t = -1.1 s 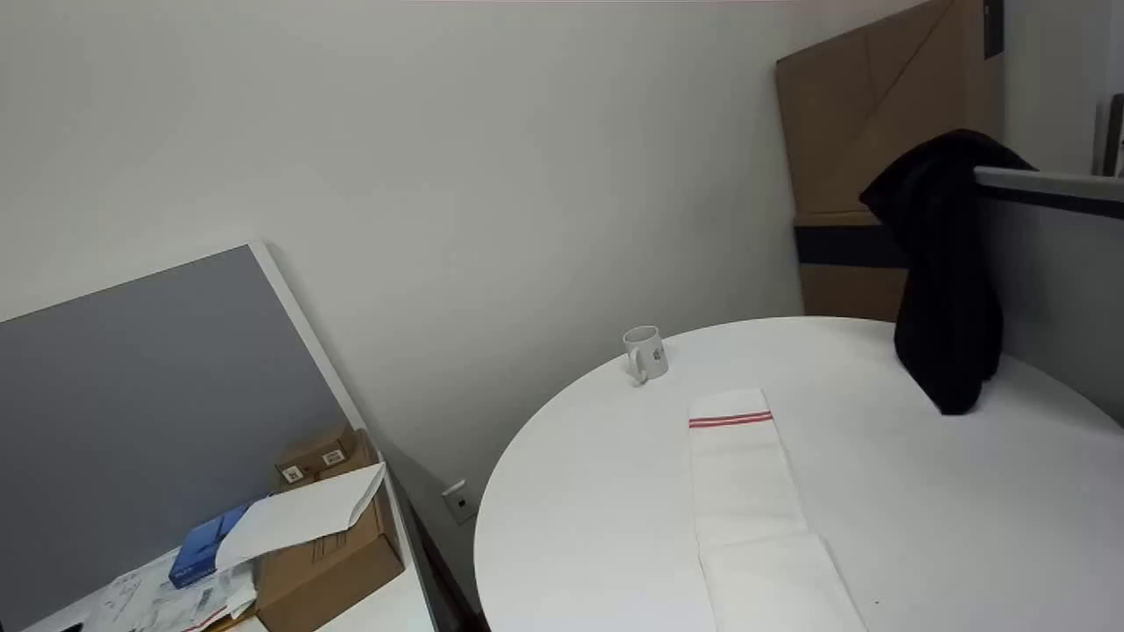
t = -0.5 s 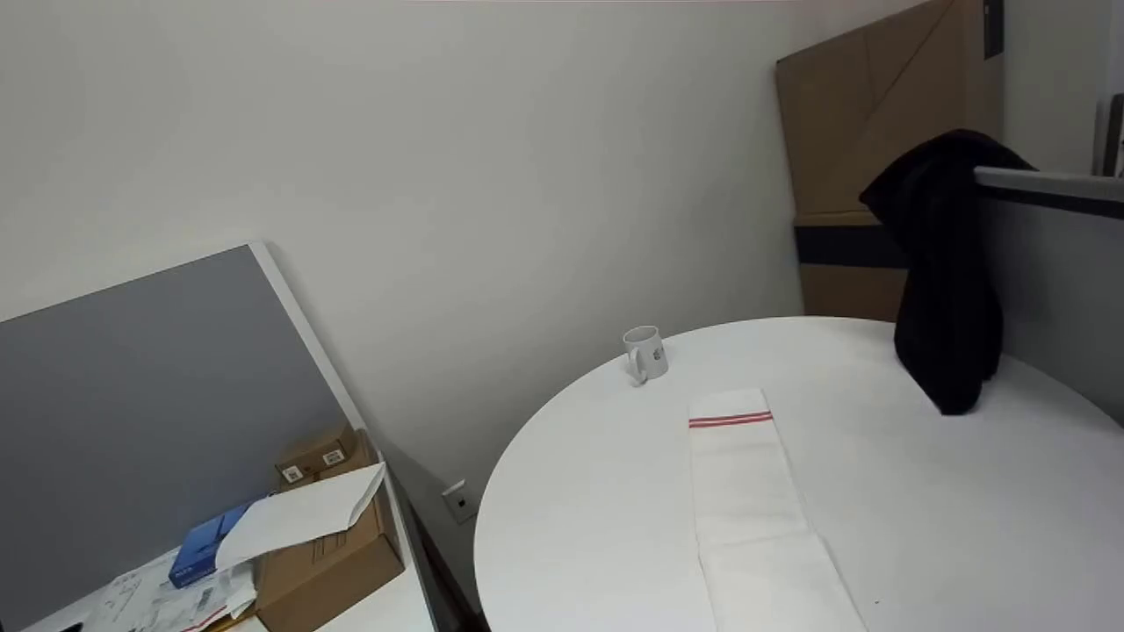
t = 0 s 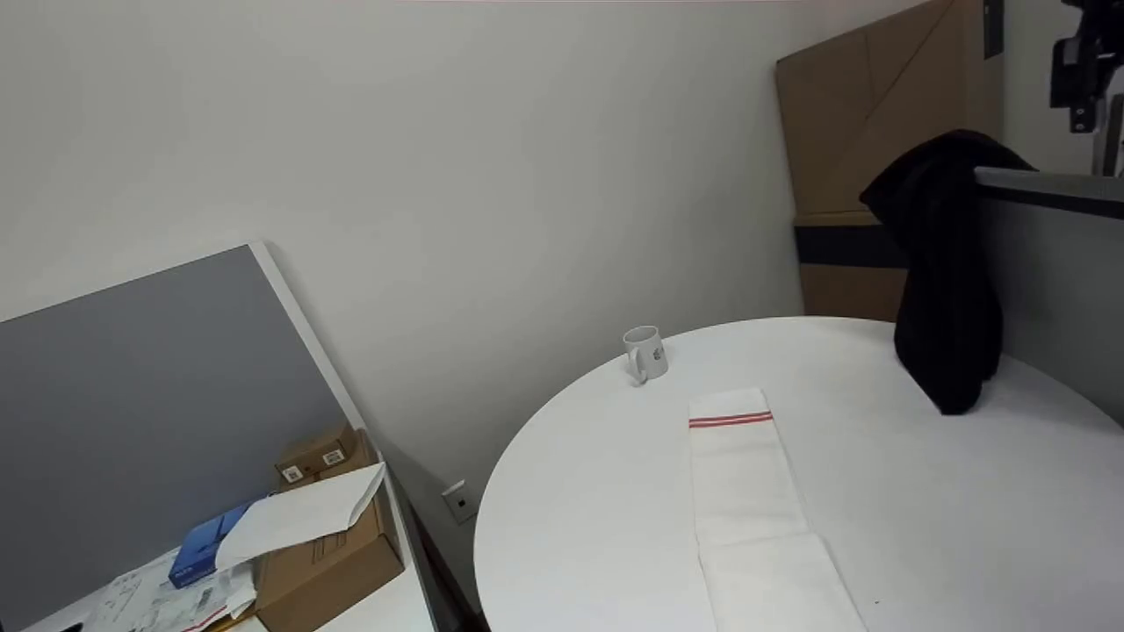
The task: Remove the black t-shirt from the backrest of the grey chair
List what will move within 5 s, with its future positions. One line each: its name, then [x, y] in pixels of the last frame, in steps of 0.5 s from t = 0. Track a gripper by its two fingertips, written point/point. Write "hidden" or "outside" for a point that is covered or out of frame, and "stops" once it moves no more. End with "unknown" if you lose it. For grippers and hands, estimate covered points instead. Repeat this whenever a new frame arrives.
black t-shirt: [945, 263] [945, 263] [945, 263] [945, 267] [948, 255] [970, 195] [950, 172] [923, 136] [897, 110] [892, 122] [875, 111]
gripper: outside/[1091, 131] [1045, 84]/[1000, 136] [999, 115]/[955, 159] [987, 137]/[966, 157] [982, 142]/[979, 144] [967, 24]/[965, 27] outside outside outside outside outside

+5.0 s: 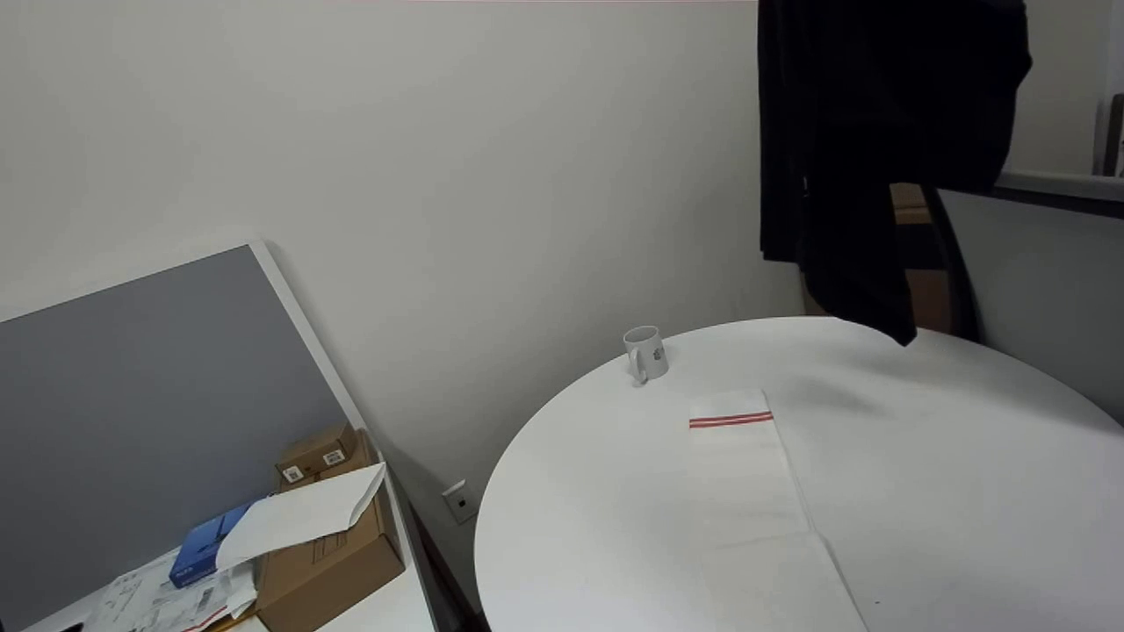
black t-shirt: [875, 111] [874, 160] [889, 221] [893, 261] [897, 300] [915, 334] [945, 381] [947, 446] stops
gripper: outside outside outside [856, 85]/[854, 87] [877, 158]/[875, 160] [912, 221]/[911, 223] [968, 284]/[969, 305] [994, 262]/[1002, 316] [1003, 239]/[999, 294] [978, 248]/[966, 300] [974, 248]/[957, 301]

